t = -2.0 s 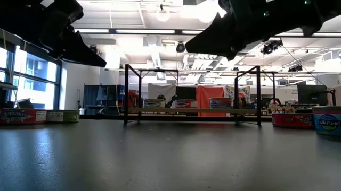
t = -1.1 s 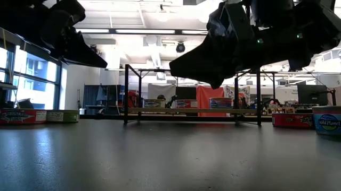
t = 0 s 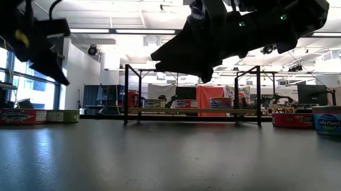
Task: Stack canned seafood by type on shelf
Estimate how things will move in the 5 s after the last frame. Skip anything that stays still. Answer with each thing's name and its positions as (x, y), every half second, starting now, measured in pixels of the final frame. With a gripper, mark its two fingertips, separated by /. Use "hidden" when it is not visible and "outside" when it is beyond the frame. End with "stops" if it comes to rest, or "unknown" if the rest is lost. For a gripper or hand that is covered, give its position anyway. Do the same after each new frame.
red tuna can: (22, 116) (22, 116) (43, 118) (64, 119) (64, 119) (64, 119) (71, 119) (107, 120) (134, 118) (150, 114) (166, 111)
left gripper: (67, 85)/(69, 83) (47, 115)/(50, 112) (53, 100)/(65, 97) (59, 85)/(79, 81) (53, 115)/(71, 105) (76, 109)/(83, 106) (61, 107)/(73, 103) (96, 107)/(108, 103) (123, 108)/(134, 104) (138, 108)/(146, 105) (154, 108)/(157, 105)
right gripper: (151, 56)/(156, 68) (152, 58)/(156, 68) (152, 60)/(157, 71) (153, 63)/(158, 73) (153, 61)/(158, 72) (156, 57)/(159, 69) (157, 57)/(160, 68) (159, 54)/(161, 65) (169, 44)/(171, 56) (191, 25)/(192, 37) (213, 5)/(213, 18)

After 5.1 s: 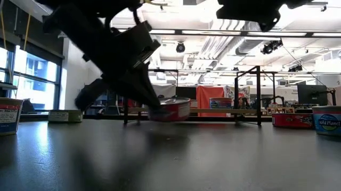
red tuna can: (169, 110) (182, 96) (192, 86) (191, 93) (190, 100) (190, 103) stops
blue Wild Planet can: (336, 120) (336, 120) (336, 120) (336, 120) (336, 120) (336, 120) (336, 120) (335, 120) (334, 117) (327, 112) (315, 120)
left gripper: (157, 108)/(160, 105) (173, 95)/(177, 92) (186, 83)/(190, 81) (187, 82)/(190, 80) (187, 80)/(190, 78) (177, 76)/(180, 74) (162, 76)/(164, 73) (155, 78)/(157, 75) stops
right gripper: (218, 1)/(217, 14) (222, 11)/(222, 23) (226, 19)/(225, 30) (226, 20)/(226, 31) (226, 21)/(226, 32) (244, 30)/(244, 38) (288, 55)/(291, 58) (318, 84)/(327, 90) (317, 104)/(334, 114) (321, 97)/(329, 103) (326, 86)/(331, 91)

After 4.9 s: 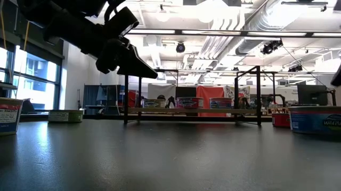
blue Wild Planet can: (320, 120) (295, 120) (281, 119) (275, 119) (266, 119) (257, 119) (248, 118) (247, 118) (255, 119) (264, 119) (268, 119)
right gripper: (331, 83)/(336, 86) (308, 99)/(311, 111) (294, 105)/(297, 121) (284, 104)/(289, 121) (274, 101)/(279, 115) (264, 98)/(268, 107) (254, 95)/(257, 99) (241, 101)/(243, 109) (243, 94)/(246, 103) (251, 83)/(255, 91) (243, 106)/(245, 116)

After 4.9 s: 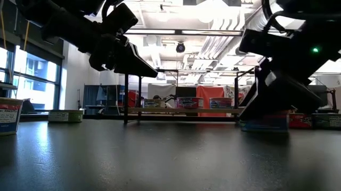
blue Wild Planet can: (264, 119) (285, 120) (282, 120) (273, 119) (267, 118) (260, 116) (251, 117) (241, 118) (207, 119) (186, 118) (190, 117)
left gripper: (155, 78)/(158, 75) (155, 78)/(158, 75) (155, 78)/(158, 75) (155, 78)/(158, 75) (155, 78)/(158, 75) (158, 78)/(161, 75) (167, 79)/(169, 76) (175, 80)/(177, 76) (177, 92)/(184, 85) (178, 107)/(185, 99) (188, 107)/(192, 102)
right gripper: (239, 107)/(240, 118) (259, 105)/(265, 111) (264, 96)/(269, 103) (264, 106)/(267, 112) (265, 103)/(269, 109) (265, 102)/(269, 107) (263, 109)/(267, 112) (262, 115)/(266, 118) (232, 116)/(236, 119) (216, 96)/(220, 100) (208, 78)/(213, 83)

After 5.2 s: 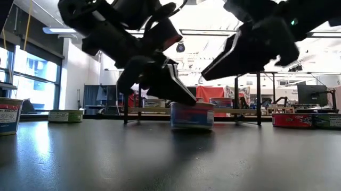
blue Wild Planet can: (192, 116) (192, 114) (198, 102) (205, 90) (211, 79) (220, 89) (230, 101) (229, 101) (229, 102) stops
left gripper: (193, 105)/(197, 101) (195, 102)/(199, 99) (181, 93)/(184, 90) (167, 83)/(170, 81) (153, 74)/(155, 72) (138, 74)/(141, 72) (126, 73)/(128, 71) (127, 70)/(130, 68) stops
right gripper: (201, 74)/(206, 80) (204, 99)/(213, 121) (207, 87)/(216, 110) (210, 75)/(219, 98) (214, 64)/(222, 86) (219, 78)/(225, 94) (224, 95)/(229, 104) (224, 95)/(227, 99) (224, 95)/(226, 95) (219, 93)/(221, 93) (207, 71)/(209, 71)

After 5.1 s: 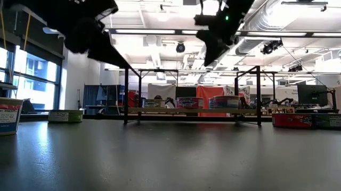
green seafood can: (66, 116) (66, 116) (66, 116) (66, 116) (66, 116) (80, 117) (113, 121) (153, 126) (193, 131) (186, 128) (180, 125)
left gripper: (127, 69)/(129, 67) (124, 76)/(127, 74) (122, 84)/(124, 81) (102, 88)/(105, 85) (79, 102)/(82, 100) (83, 111)/(87, 109) (99, 108)/(103, 105) (116, 103)/(119, 101) (132, 99)/(136, 96) (151, 105)/(155, 102) (170, 111)/(175, 108)
right gripper: (204, 65)/(206, 66) (206, 61)/(209, 62) (209, 56)/(212, 59) (202, 59)/(206, 62) (188, 69)/(192, 73) (184, 72)/(188, 76) (186, 80)/(193, 83) (190, 95)/(202, 97) (193, 110)/(210, 111) (224, 115)/(237, 118) (255, 120)/(263, 125)

